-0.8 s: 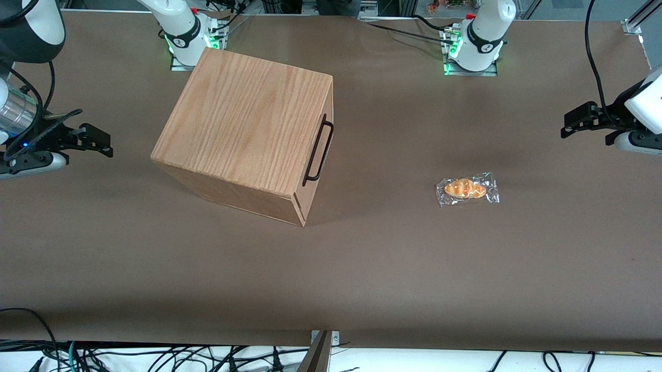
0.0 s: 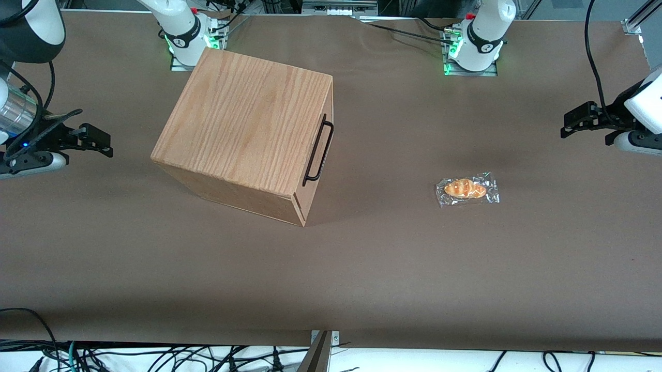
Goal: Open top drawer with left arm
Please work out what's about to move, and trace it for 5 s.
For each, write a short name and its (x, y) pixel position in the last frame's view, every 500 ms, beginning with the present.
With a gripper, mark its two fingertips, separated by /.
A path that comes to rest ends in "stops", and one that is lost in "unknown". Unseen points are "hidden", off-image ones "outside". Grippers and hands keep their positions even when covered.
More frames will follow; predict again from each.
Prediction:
wooden top drawer with black handle: (270, 135) (270, 135) (270, 135) (270, 135) (270, 135) (270, 135) (270, 135) (270, 135) (271, 136) (277, 137) (293, 142)
right gripper: (562, 136)/(563, 130) (562, 136)/(563, 130) (562, 136)/(563, 130) (554, 137)/(554, 130) (473, 142)/(472, 134) (388, 147)/(386, 138) (331, 146)/(329, 137) (323, 149)/(323, 141) (318, 152)/(319, 145) (324, 157)/(325, 150) (339, 168)/(340, 162)

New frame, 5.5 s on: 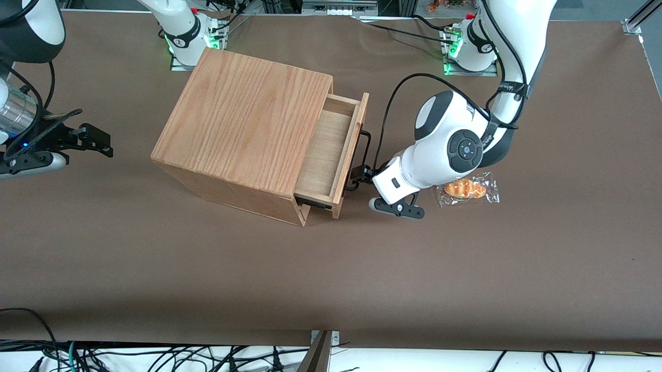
right gripper: (351, 178)/(352, 172) (354, 181)/(355, 174) (358, 183)/(359, 176) (364, 187)/(365, 180) (380, 193)/(380, 186) (434, 191)/(435, 184) (499, 185)/(500, 179) (538, 174)/(539, 168) (564, 160)/(564, 154) (556, 147)/(557, 141) (558, 144)/(559, 138)

